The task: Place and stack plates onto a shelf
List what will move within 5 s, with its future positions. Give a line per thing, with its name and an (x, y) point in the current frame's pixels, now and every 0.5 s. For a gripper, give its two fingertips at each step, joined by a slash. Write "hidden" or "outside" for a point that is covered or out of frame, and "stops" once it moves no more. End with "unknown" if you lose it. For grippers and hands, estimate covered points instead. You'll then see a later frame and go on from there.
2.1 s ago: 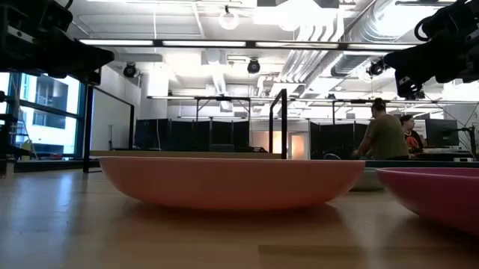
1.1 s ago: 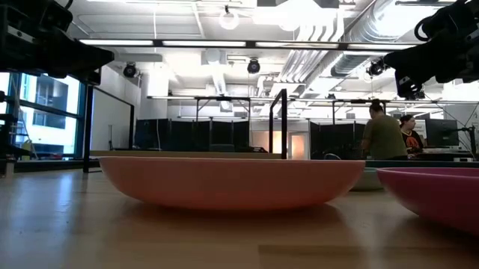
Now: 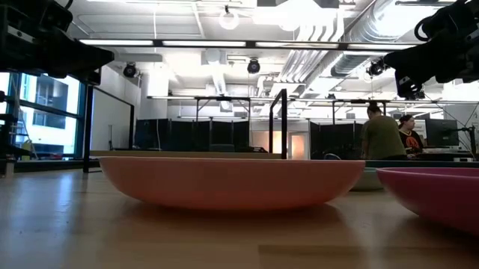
robot's right gripper: (385, 63)/(385, 63) (385, 63)/(385, 63) (385, 63)/(385, 63) (385, 63)/(385, 63) (385, 63)/(385, 63) (385, 63)/(385, 63) (385, 63)/(385, 63) outside (346, 16)/(346, 16) (425, 125)/(441, 131) (458, 145)/outside

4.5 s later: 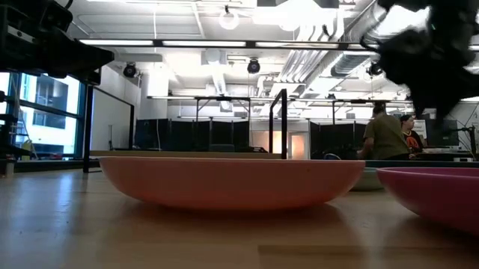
dark green plate: (419, 173) (419, 173) (419, 173) (414, 158) (403, 156) (390, 143) (368, 91) (297, 45) (211, 73) (207, 110) (218, 126)
salmon pink plate: (232, 183) (232, 183) (232, 183) (232, 183) (225, 184) (213, 185) (202, 186) stops
robot's right gripper: (425, 125)/(441, 131) (458, 145)/outside (469, 170)/outside (464, 182)/outside (471, 176)/(473, 176) (451, 148)/(451, 148) (422, 99)/(422, 99) (322, 60)/(322, 60) (247, 81)/(247, 81) (260, 118)/(260, 118) (260, 140)/(260, 140)

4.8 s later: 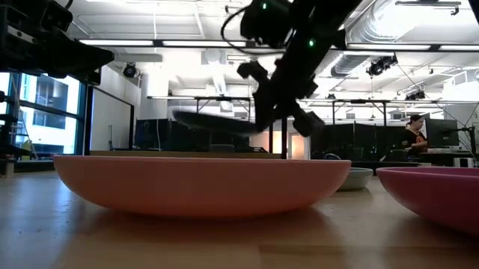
dark green plate: (216, 124) (221, 130) (225, 136) (229, 141) stops
robot's right gripper: (259, 132)/(259, 132) (262, 141)/(262, 141) (264, 142)/(264, 142) (264, 145)/(264, 145) (258, 145)/(265, 152) (258, 126)/(269, 134) (258, 131)/(259, 132) (339, 137)/(339, 137) (310, 144)/(310, 144) (273, 148)/(273, 148) (282, 148)/(282, 148)

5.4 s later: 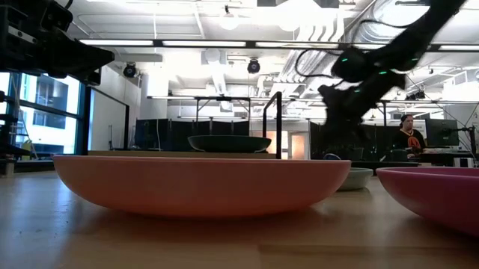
black plate: (376, 169) (376, 169) (376, 169) (376, 169) (376, 169) (376, 169) (376, 169) (376, 169) (376, 169) (327, 103) (278, 37)
robot's left gripper: (115, 58)/(115, 58) (115, 58)/(115, 58) (117, 58)/(117, 58) (120, 15)/(120, 14) outside outside outside outside outside outside outside
robot's right gripper: (318, 146)/(318, 146) (321, 66)/(321, 66) (318, 47)/(318, 47) (317, 36)/(317, 36) (312, 8)/(312, 8) (334, 50)/(334, 51) (377, 130)/(398, 137) (396, 157)/(415, 167) (401, 174)/(405, 176) (379, 132)/(379, 132) (313, 42)/(313, 42)

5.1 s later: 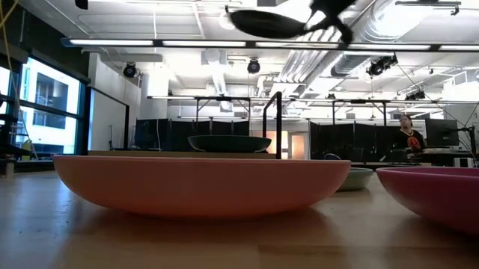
black plate: (268, 24) (238, 47) (214, 70) (217, 97) (221, 124) (228, 135) stops
robot's left gripper: outside outside outside outside outside outside outside outside outside outside (162, 6)/outside
robot's right gripper: (296, 36)/(296, 36) (243, 61)/(243, 61) (242, 88)/(242, 88) (248, 114)/(248, 114) (248, 132)/(248, 132) (252, 132)/(255, 135) (251, 115)/(260, 125) (251, 95)/(262, 105) (255, 47)/(269, 60) (368, 65)/(376, 81) (349, 16)/(357, 45)

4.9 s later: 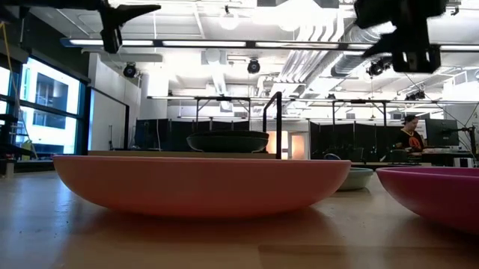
salmon pink plate: (202, 186) (202, 186) (202, 186) (202, 186) (191, 186) (123, 189) (110, 188) (114, 185) (119, 182) (156, 162) (193, 143)
robot's left gripper: (162, 6)/outside outside outside outside outside outside outside outside outside outside outside
robot's right gripper: (356, 27)/(363, 54) (342, 52)/(361, 86) (310, 141)/(337, 155) (298, 161)/(324, 171) (299, 176)/(309, 179) (241, 74)/(241, 74) (243, 70)/(257, 82) (223, 140)/(261, 161) (225, 195)/(256, 205) (277, 173)/(278, 173) (290, 119)/(290, 119)

